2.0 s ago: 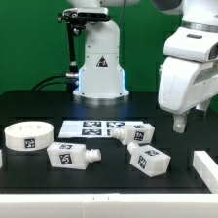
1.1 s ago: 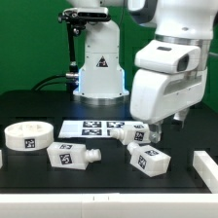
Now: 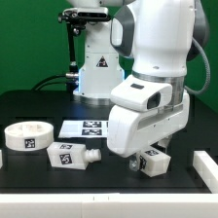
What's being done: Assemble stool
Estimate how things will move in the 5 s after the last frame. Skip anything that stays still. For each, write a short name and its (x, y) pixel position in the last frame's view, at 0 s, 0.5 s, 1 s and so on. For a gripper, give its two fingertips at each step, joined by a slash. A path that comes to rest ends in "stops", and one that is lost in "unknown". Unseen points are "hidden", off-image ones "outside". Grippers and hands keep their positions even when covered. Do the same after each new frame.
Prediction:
white stool leg: (150, 159) (158, 153) (175, 138) (179, 138) (179, 138) (178, 139) stops
gripper: (138, 168)/(158, 157) (151, 158)/(163, 154) (169, 143)/(181, 140) (175, 142)/(189, 140) (174, 143)/(189, 141) (147, 124)/(176, 120) (139, 120)/(168, 116) (94, 120)/(123, 114) (86, 123)/(115, 116) (57, 120)/(82, 112) (50, 123)/(74, 115)

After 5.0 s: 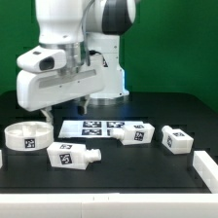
round white stool seat: (29, 136) (29, 135) (28, 135) (34, 135) (62, 135) (74, 122) (93, 120) (115, 137) (122, 144) (172, 168) (170, 170)
gripper: (50, 123)/(74, 115) (34, 126)/(58, 118) (34, 133)/(57, 124) (40, 131)/(52, 127) (76, 127)/(76, 127) (82, 120)/(82, 119) (106, 113)/(106, 113) (121, 121)/(121, 121) (127, 131)/(127, 130) (171, 152)/(171, 151) (169, 155)/(169, 155)

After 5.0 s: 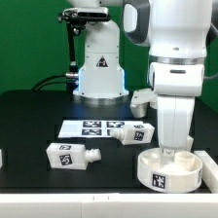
round white stool seat: (170, 170) (180, 182) (182, 184) stops
gripper: (169, 155)/(169, 155) (179, 167)/(179, 167) (179, 172)/(178, 164) (180, 152)/(179, 139) (178, 151)/(179, 137) (183, 138)/(200, 131) (175, 141)/(205, 136) (169, 139)/(200, 137) (170, 138)/(201, 138) (170, 139)/(200, 139) (165, 139)/(195, 143)

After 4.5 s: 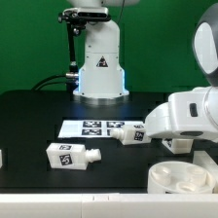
white stool leg: (177, 140) (177, 140) (177, 139) (180, 121) (188, 117) (194, 104) (204, 106) (193, 120) (188, 138) (192, 150) (191, 158)
gripper: (170, 139)/(200, 139) (165, 139)/(195, 143) (171, 140)/(192, 143) (174, 120)/(191, 122) (181, 111)/(200, 112) (187, 92)/(207, 90) (203, 91)/outside (171, 109)/(193, 108) (171, 120)/(194, 118) (177, 135)/(199, 133) (177, 145)/(198, 142)

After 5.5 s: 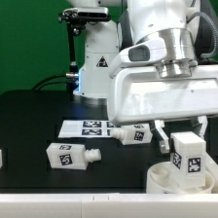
white stool leg: (188, 163) (185, 163) (185, 162) (185, 162) (185, 162) (188, 162) (192, 161) (202, 164) (208, 166) (210, 166) (210, 166)
gripper: (171, 151)/(192, 149) (168, 151)/(190, 149) (169, 148)/(213, 140) (167, 151)/(210, 141) (166, 153)/(210, 145) (176, 158)/(212, 153) (183, 157)/(207, 157) (196, 156)/(216, 160) (204, 155)/(215, 162) (195, 143)/outside (195, 139)/outside

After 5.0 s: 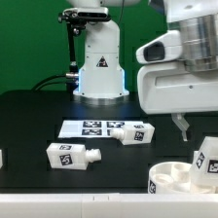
white stool leg: (210, 166) (210, 166) (210, 166) (210, 166) (211, 167) (210, 167) (207, 167) (202, 167) (202, 166) (201, 166) (200, 166)
gripper: (195, 139)/outside (198, 145)/outside (206, 151)/outside (208, 163)/(213, 147) (204, 159)/(214, 152) (195, 158)/(216, 155) (192, 156)/(216, 157) (195, 154)/(216, 159) (209, 153)/(216, 160) (202, 147)/outside (191, 133)/outside

